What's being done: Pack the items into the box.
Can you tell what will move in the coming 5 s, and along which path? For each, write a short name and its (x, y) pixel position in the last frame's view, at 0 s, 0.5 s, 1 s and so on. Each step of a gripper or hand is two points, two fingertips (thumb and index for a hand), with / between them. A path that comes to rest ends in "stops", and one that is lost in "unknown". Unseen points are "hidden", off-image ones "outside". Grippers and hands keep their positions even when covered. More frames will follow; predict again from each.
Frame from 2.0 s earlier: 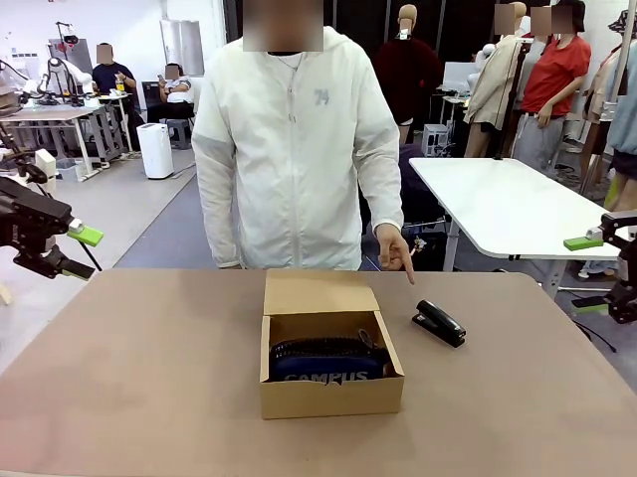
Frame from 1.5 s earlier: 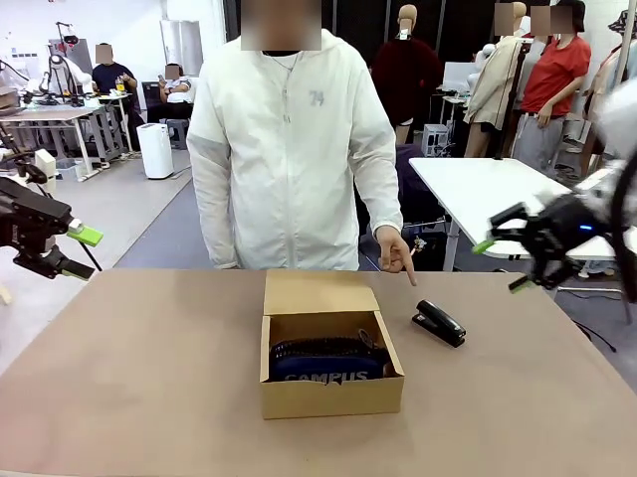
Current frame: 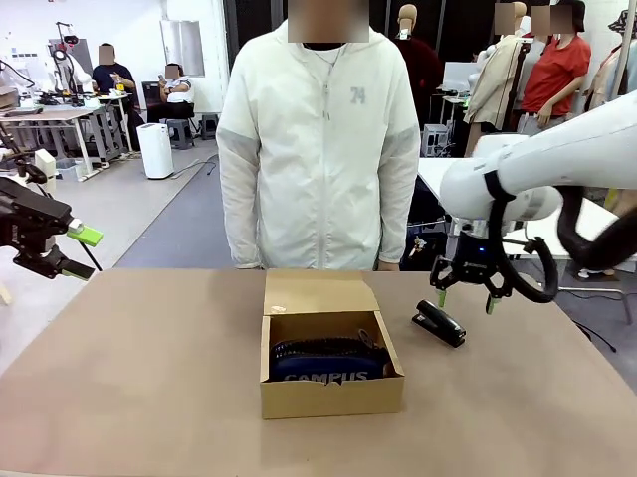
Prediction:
black stapler: (439, 324) (439, 324) (439, 324) (439, 324) (439, 324) (439, 324) (439, 324) (438, 326) (458, 312) (507, 327) (510, 330)
robot's right gripper: (487, 312)/(444, 304) (472, 306)/(430, 303) (475, 313)/(440, 319) (465, 310)/(438, 320) (451, 311)/(425, 322) (451, 317)/(426, 329) (449, 325)/(432, 333) (446, 327)/(436, 332) (460, 318)/(449, 321) (513, 329)/(503, 330) (518, 341)/(509, 342)

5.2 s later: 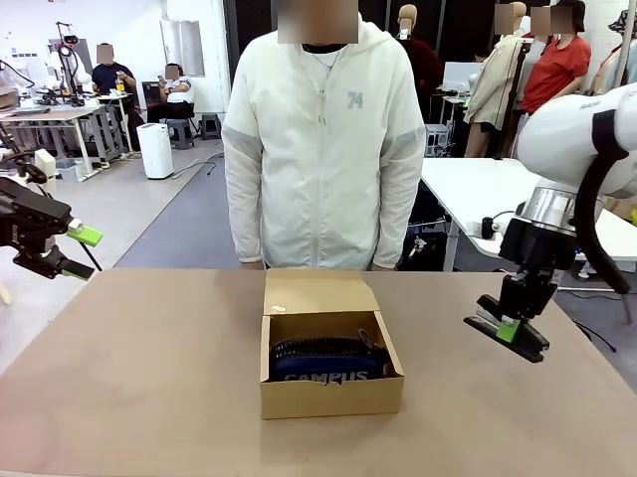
black stapler: (507, 329) (410, 312) (332, 309) (321, 329) (324, 340) (321, 343) stops
hand on the left: (265, 285)/(258, 297) (266, 285)/(259, 297) (268, 284)/(261, 296) (269, 284)/(262, 296) (270, 284)/(263, 296) (271, 284)/(264, 296) (272, 284)/(265, 296) (276, 286)/(269, 298) (277, 286)/(270, 298) (277, 286)/(270, 298) (284, 254)/(281, 267)
hand on the right: (371, 284)/(377, 296) (371, 283)/(377, 296) (372, 282)/(378, 295) (373, 282)/(379, 295) (374, 283)/(380, 295) (375, 283)/(381, 296) (377, 285)/(383, 297) (381, 287)/(387, 299) (384, 287)/(390, 299) (384, 287)/(390, 299) (381, 257)/(384, 271)
robot's right gripper: (514, 339)/(505, 340) (408, 299)/(405, 307) (326, 314)/(330, 324) (324, 326)/(329, 337) (329, 332)/(335, 345) (329, 318)/(341, 345) (344, 294)/(346, 321) (410, 274)/(400, 283) (492, 290)/(487, 264) (515, 285)/(521, 251) (509, 284)/(513, 250)

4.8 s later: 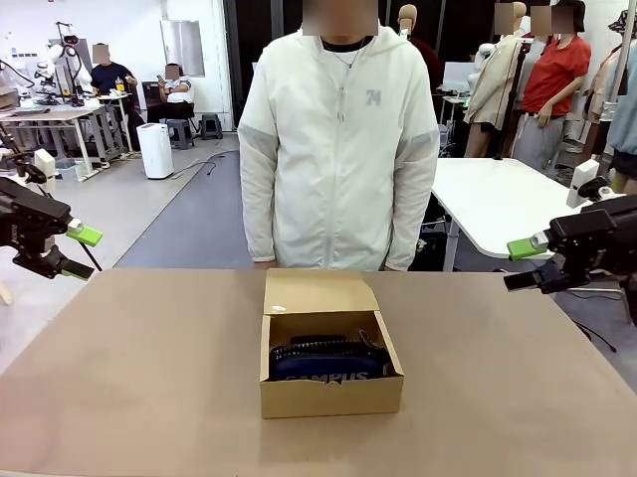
hand on the left: (278, 285)/(271, 297) (294, 207)/(296, 222) (285, 102)/(273, 99) (288, 146)/(271, 146) (304, 293)/(292, 314) (303, 272)/(294, 293) (292, 244)/(285, 255) (257, 278)/(251, 289) (253, 273)/(247, 285) stops
hand on the right: (384, 286)/(390, 298) (376, 213)/(374, 230) (372, 107)/(387, 93) (352, 147)/(373, 135) (320, 288)/(338, 308) (318, 268)/(332, 290) (342, 244)/(350, 257) (386, 273)/(392, 286) (386, 271)/(392, 284) (389, 270)/(395, 283) (393, 270)/(399, 283)
robot's left gripper: (96, 242)/(90, 273) (96, 242)/(90, 273) (96, 242)/(90, 273) (96, 242)/(90, 273) (96, 242)/(90, 273) (176, 252)/(151, 276) (209, 292)/(180, 314) (214, 291)/(185, 313) (249, 287)/(228, 316) (275, 282)/(262, 314) (284, 270)/(278, 305)
robot's right gripper: (507, 285)/(511, 252) (510, 284)/(514, 250) (510, 284)/(514, 250) (511, 284)/(515, 250) (510, 284)/(514, 250) (464, 291)/(434, 270) (432, 315)/(399, 298) (429, 314)/(396, 296) (399, 306)/(375, 282) (382, 312)/(361, 284) (375, 314)/(358, 282)

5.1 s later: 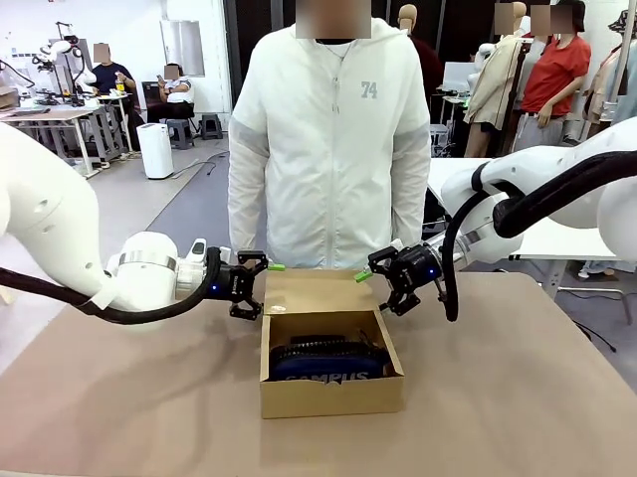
black stapler: (320, 345) (320, 345) (320, 345) (320, 345) (320, 345) (320, 345) (323, 352) (328, 362) stops
cardboard box with hinged lid: (330, 347) (330, 346) (330, 341) (330, 331) (329, 323) (329, 323) (336, 329) (345, 339) (346, 345) (350, 358) (353, 373)
blue CAMPUS pencil case: (328, 368) (328, 368) (328, 368) (328, 368) (328, 368) (328, 368) (341, 375) (358, 386) stops
robot's left gripper: (285, 271)/(278, 306) (287, 272)/(282, 304) (288, 276)/(285, 297) (287, 265)/(284, 285) (278, 246)/(277, 266) (279, 246)/(278, 266) (288, 246)/(288, 266) (291, 262)/(292, 278) (292, 273)/(292, 287) (301, 308)/(301, 316) (301, 334)/(300, 336)
robot's right gripper: (373, 312)/(357, 279) (368, 311)/(355, 280) (363, 308)/(355, 288) (360, 301)/(354, 283) (361, 284)/(356, 269) (362, 289)/(358, 275) (361, 287)/(358, 274) (359, 274)/(360, 271) (370, 277)/(380, 279) (380, 298)/(392, 305) (384, 318)/(401, 330)

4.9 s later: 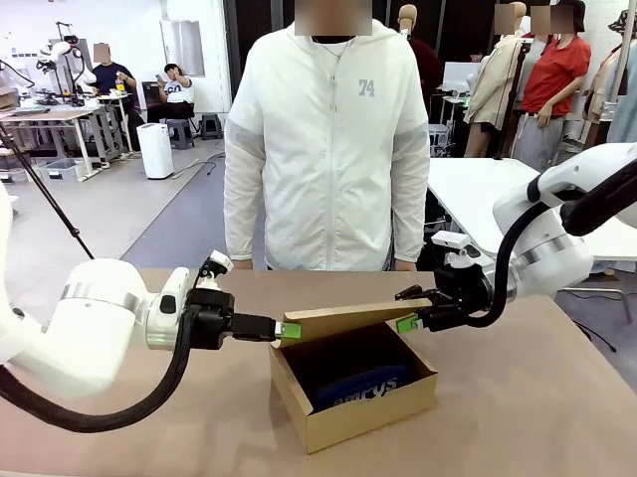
hand on the left: (253, 279)/(247, 291) (253, 280)/(247, 292) (253, 280)/(247, 292) (254, 280)/(248, 292) (253, 280)/(247, 292) (254, 280)/(248, 292) (254, 280)/(248, 292) (253, 280)/(247, 292) (254, 280)/(248, 291) (261, 268)/(255, 279) (291, 272)/(284, 286)
hand on the right: (394, 278)/(400, 291) (392, 279)/(398, 292) (391, 279)/(397, 292) (392, 279)/(398, 292) (393, 279)/(399, 292) (393, 279)/(399, 292) (391, 279)/(397, 292) (390, 279)/(396, 292) (389, 279)/(395, 291) (380, 268)/(386, 280) (398, 264)/(411, 286)
robot's left gripper: (301, 330)/(300, 332) (290, 345)/(290, 345) (247, 297)/(247, 299) (285, 307)/(277, 300) (323, 376)/(308, 355) (332, 382)/(318, 355) (330, 389)/(317, 357) (311, 322)/(295, 303) (256, 289)/(246, 293) (134, 272)/(141, 318) (122, 268)/(130, 317)
robot's right gripper: (383, 315)/(398, 325) (401, 320)/(426, 337) (432, 310)/(454, 329) (389, 269)/(402, 289) (361, 309)/(376, 332) (374, 328)/(393, 351) (372, 332)/(391, 356) (375, 314)/(395, 330) (424, 289)/(431, 273) (508, 312)/(513, 271) (516, 312)/(524, 269)

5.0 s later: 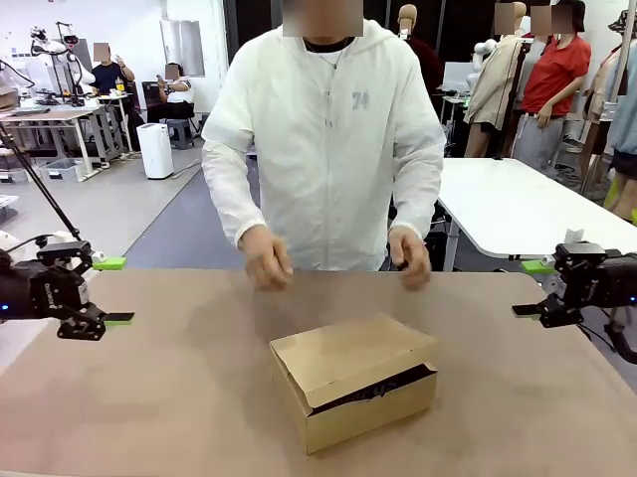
cardboard box with hinged lid: (353, 380) (351, 378) (335, 366) (325, 359) stops
hand on the left: (291, 272)/(284, 286) (303, 342)/(280, 378) (291, 347)/(275, 369) (282, 353)/(273, 367) (285, 355)/(267, 375) (315, 347)/(285, 369) (315, 344)/(290, 367) (316, 341)/(295, 365) (317, 341)/(298, 365) (314, 328)/(297, 350) (306, 292)/(297, 311)
hand on the right: (398, 264)/(411, 286) (407, 352)/(427, 376) (385, 355)/(396, 373) (372, 360)/(376, 375) (346, 346)/(367, 371) (336, 344)/(364, 373) (345, 344)/(365, 372) (353, 345)/(366, 372) (362, 344)/(368, 371) (369, 331)/(375, 357) (375, 300)/(384, 322)

